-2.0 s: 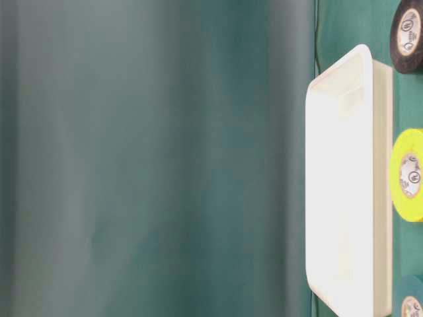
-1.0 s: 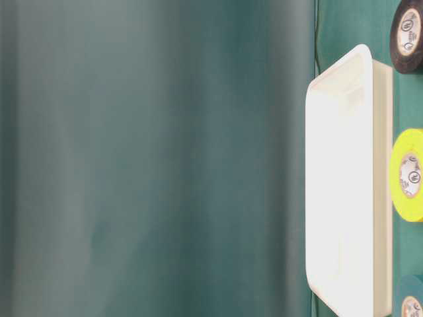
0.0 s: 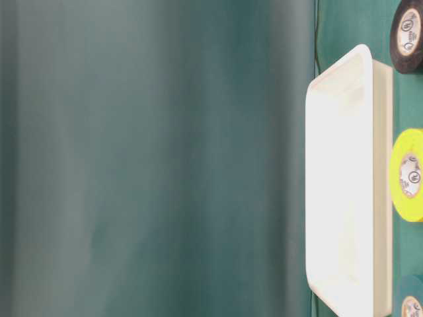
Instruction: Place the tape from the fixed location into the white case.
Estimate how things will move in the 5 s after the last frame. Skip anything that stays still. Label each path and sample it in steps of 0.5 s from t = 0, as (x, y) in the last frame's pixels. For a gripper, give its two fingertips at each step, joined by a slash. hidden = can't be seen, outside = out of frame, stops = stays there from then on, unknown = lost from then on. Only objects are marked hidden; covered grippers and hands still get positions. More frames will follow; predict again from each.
black robot gripper: outside (113, 281)/(111, 278) (141, 282)/(137, 278) (193, 303)/(189, 295) (207, 315)/(204, 308) (206, 316)/(203, 310) (219, 315)/(215, 307) (288, 316)/(284, 309) (354, 316)/(350, 311) (406, 314)/(402, 312) (422, 312)/(421, 310)

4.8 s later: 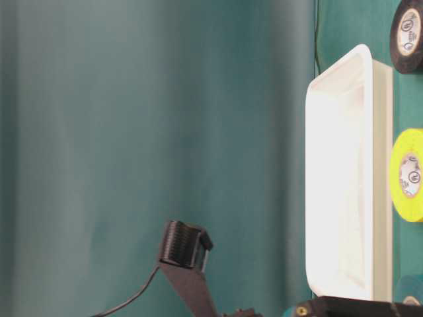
teal tape roll: (416, 314) (416, 314) (416, 314) (416, 314) (416, 314) (416, 314) (366, 315) (302, 316) (220, 315) (173, 315) (171, 316)
black robot gripper: (422, 313)/(420, 311) (422, 310)/(422, 308) (422, 311)/(422, 309) (422, 313)/(422, 310) (422, 315)/(422, 312) (422, 315)/(422, 312) (381, 316)/(375, 315) (321, 316)/(312, 316) (235, 316)/(229, 316) (187, 316)/(181, 316) (184, 316)/(179, 316)

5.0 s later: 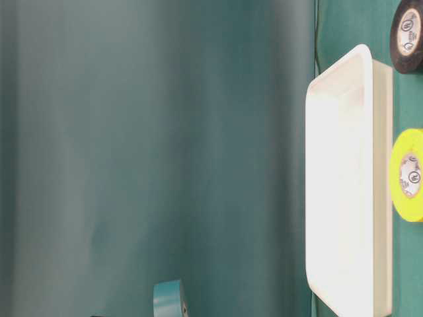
teal tape roll: (171, 316) (171, 316) (173, 313) (176, 311) (179, 295) (179, 247) (177, 204) (177, 196) (186, 189) (236, 192) (285, 196)
black robot gripper: (184, 316)/(178, 316) (184, 316)/(178, 316) (184, 312)/(179, 313) (185, 306)/(180, 308) (186, 289)/(182, 292) (187, 240)/(182, 244) (185, 196)/(181, 200) (185, 187)/(181, 191) (195, 180)/(190, 185) (245, 184)/(239, 188) (296, 187)/(290, 191)

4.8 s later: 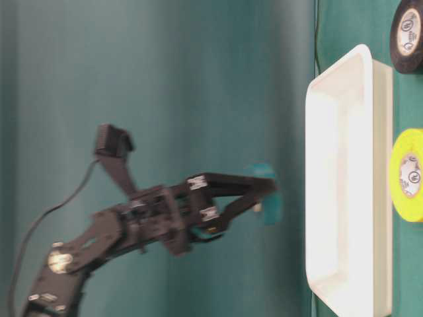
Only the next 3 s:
teal tape roll: (266, 194) (314, 199) (350, 201) (350, 198) (355, 197) stops
black robot gripper: (276, 186)/(270, 190) (329, 190)/(322, 194) (367, 190)/(360, 195) (370, 189)/(360, 193) (358, 179)/(350, 182) (288, 183)/(277, 193) (240, 190)/(230, 202)

